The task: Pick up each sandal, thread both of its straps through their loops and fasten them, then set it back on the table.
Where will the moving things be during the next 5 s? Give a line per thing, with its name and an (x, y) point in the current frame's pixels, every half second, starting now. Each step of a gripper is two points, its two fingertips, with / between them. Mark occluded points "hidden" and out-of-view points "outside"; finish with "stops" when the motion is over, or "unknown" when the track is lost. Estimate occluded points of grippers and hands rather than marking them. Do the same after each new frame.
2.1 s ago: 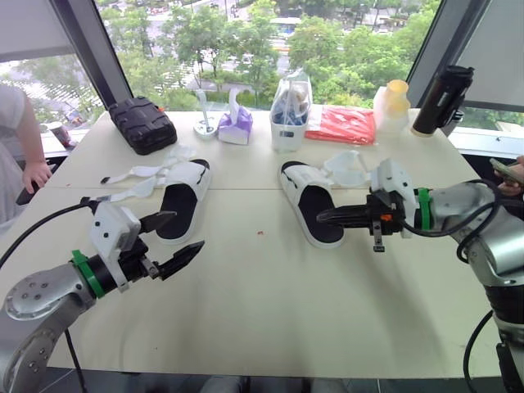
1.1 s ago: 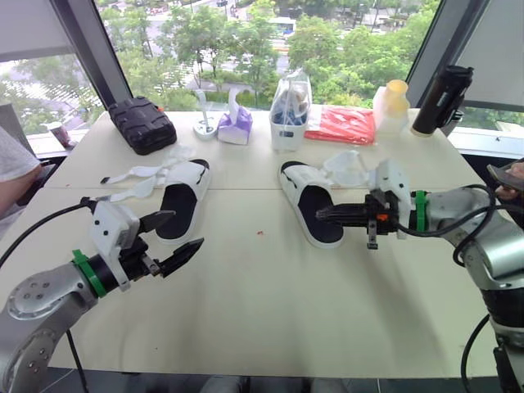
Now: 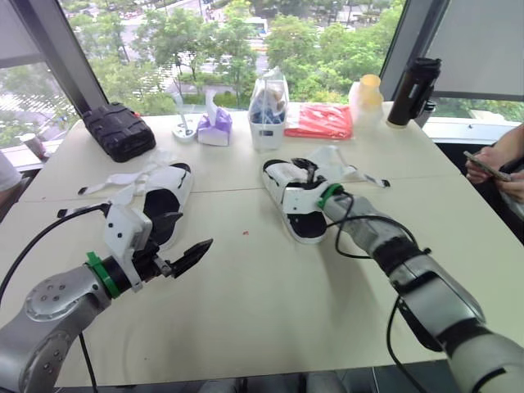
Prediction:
white sandal with black sole: (300, 193) (293, 191) (284, 202) (284, 269) (271, 270) (274, 271) (276, 271) (282, 271) stops
left gripper: (183, 214)/(213, 239) (183, 216)/(215, 242) (185, 208)/(216, 233) (189, 209)/(218, 235) (191, 213)/(219, 240) (195, 224)/(220, 251) (203, 252)/(215, 272) (222, 278)/(223, 281) (254, 281)/(255, 285) (267, 283)/(268, 287) (267, 285)/(268, 288)
right gripper: (281, 187)/(292, 160) (273, 174)/(275, 167) (266, 192)/(266, 186) (263, 273)/(265, 269) (250, 272)/(250, 268) (263, 257)/(261, 254) (298, 218)/(304, 248) (306, 192)/(309, 234) (304, 190)/(305, 231) (290, 195)/(292, 226) (268, 203)/(271, 219)

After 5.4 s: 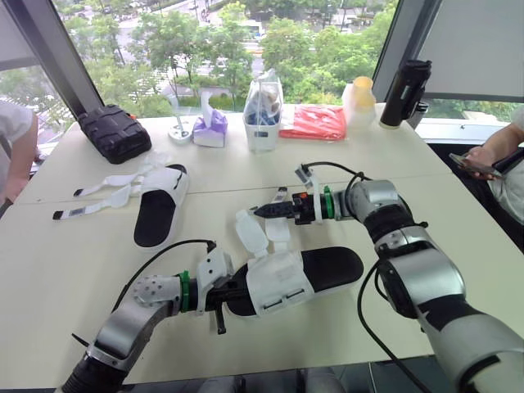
white sandal with black sole: (286, 269) (286, 272) (286, 275) (287, 277) (290, 276) (294, 276) (296, 276) (297, 275) (298, 274) stops
left gripper: (267, 286)/(268, 289) (268, 287)/(269, 290) (270, 288)/(271, 291) (271, 290)/(272, 293) (273, 295)/(274, 298) (277, 299)/(278, 302) (279, 301)/(280, 305) (280, 303)/(281, 306) stops
right gripper: (250, 210)/(254, 213) (264, 235)/(266, 239) (278, 261)/(279, 265) (290, 284)/(293, 291) (290, 296)/(312, 320) (312, 288)/(337, 326) (329, 297)/(342, 333) (323, 303)/(325, 329) (301, 276)/(301, 291) (278, 249)/(277, 252) (277, 248)/(275, 251)

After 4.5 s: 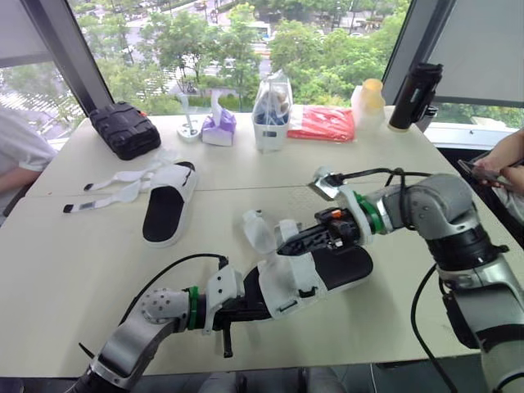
white sandal with black sole: (299, 273) (299, 271) (299, 271) (305, 276) (308, 278) (312, 282) (317, 287) (318, 287) (317, 286) (316, 285) (314, 282)
right gripper: (278, 249)/(277, 252) (277, 248)/(275, 251) (278, 249)/(276, 253) (278, 261)/(277, 264) (282, 265)/(281, 268) (287, 272)/(287, 275) (294, 280)/(293, 283) (314, 292)/(315, 304) (338, 306)/(341, 329) (363, 319)/(367, 353) (319, 320)/(320, 352)

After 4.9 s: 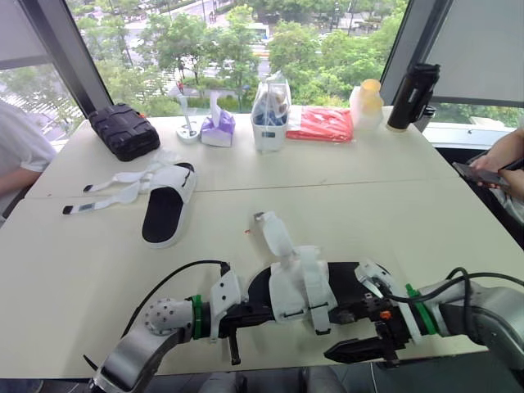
white sandal with black sole: (314, 282) (313, 281) (320, 282) (312, 264) (303, 245) (307, 267) (310, 284) (311, 288) (308, 287) (309, 288) (305, 297)
left gripper: (286, 309)/(287, 312) (286, 309)/(287, 313) (295, 311)/(296, 314) (290, 305)/(291, 309) (286, 300)/(287, 303) (276, 287)/(277, 290) (268, 287)/(268, 290) (264, 306)/(264, 309) (271, 305)/(272, 308) (283, 314)/(283, 317) (286, 311)/(287, 314)
right gripper: (322, 317)/(323, 355) (306, 332)/(305, 344) (325, 341)/(326, 346) (322, 318)/(323, 323) (318, 295)/(320, 300) (313, 297)/(315, 302) (302, 283)/(305, 296) (275, 227)/(277, 246) (333, 233)/(330, 248) (338, 269)/(339, 277) (321, 290)/(324, 296)

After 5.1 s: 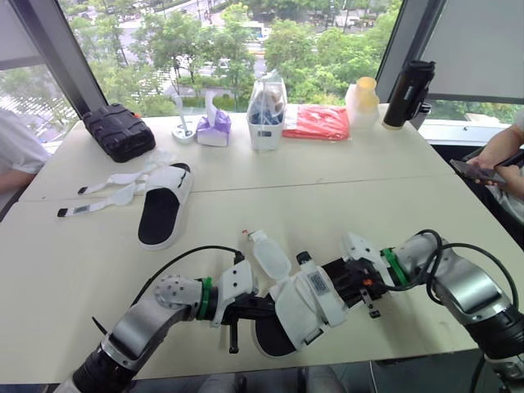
white sandal with black sole: (304, 300) (300, 287) (298, 287) (296, 288) (296, 288) (297, 286) (299, 282) stops
left gripper: (287, 309)/(287, 313) (283, 278)/(284, 282) (264, 280)/(265, 282) (261, 284)/(262, 286) (274, 310)/(274, 314) (274, 294)/(275, 298) (270, 266)/(271, 269) (264, 287)/(265, 291) (271, 288)/(272, 291) stops
right gripper: (317, 294)/(319, 299) (304, 278)/(305, 282) (301, 276)/(303, 280) (300, 274)/(301, 279) (301, 273)/(303, 278) (299, 274)/(300, 279) (296, 276)/(296, 281) (294, 277)/(295, 282) (295, 277)/(296, 282) (327, 255)/(323, 269) (312, 233)/(300, 251)

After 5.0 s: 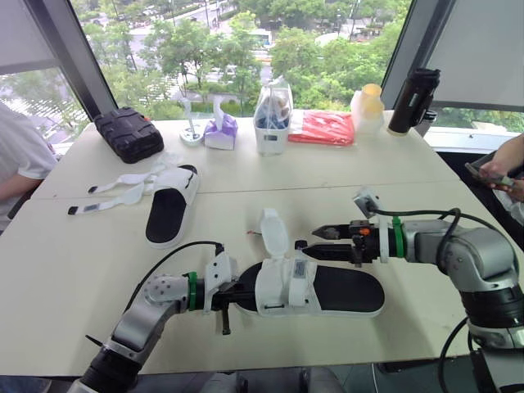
right gripper: (312, 233)/(300, 251) (293, 246)/(287, 255) (287, 238)/(284, 243) (280, 228)/(278, 231) (280, 226)/(279, 229) (285, 236)/(283, 238) (291, 235)/(287, 241) (300, 226)/(291, 237) (301, 216)/(294, 225) (288, 230)/(282, 240) (263, 236)/(256, 250)

